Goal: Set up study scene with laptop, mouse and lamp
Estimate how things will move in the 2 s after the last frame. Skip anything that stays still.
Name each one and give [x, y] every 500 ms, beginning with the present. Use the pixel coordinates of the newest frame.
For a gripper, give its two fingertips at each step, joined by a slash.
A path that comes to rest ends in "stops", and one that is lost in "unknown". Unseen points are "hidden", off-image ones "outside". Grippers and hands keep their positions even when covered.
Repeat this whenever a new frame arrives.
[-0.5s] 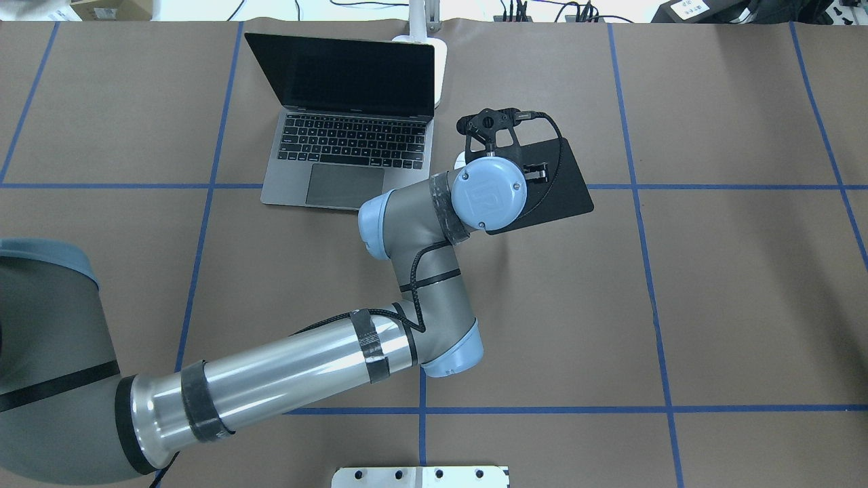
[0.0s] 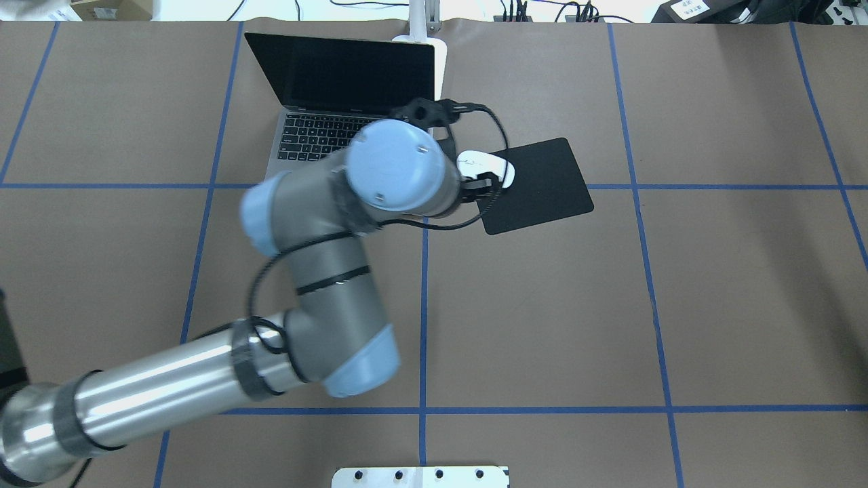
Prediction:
robot's left gripper: [424, 201]/[479, 193] [296, 185]/[353, 182] [147, 156]/[207, 159] [11, 123]/[73, 131] outside

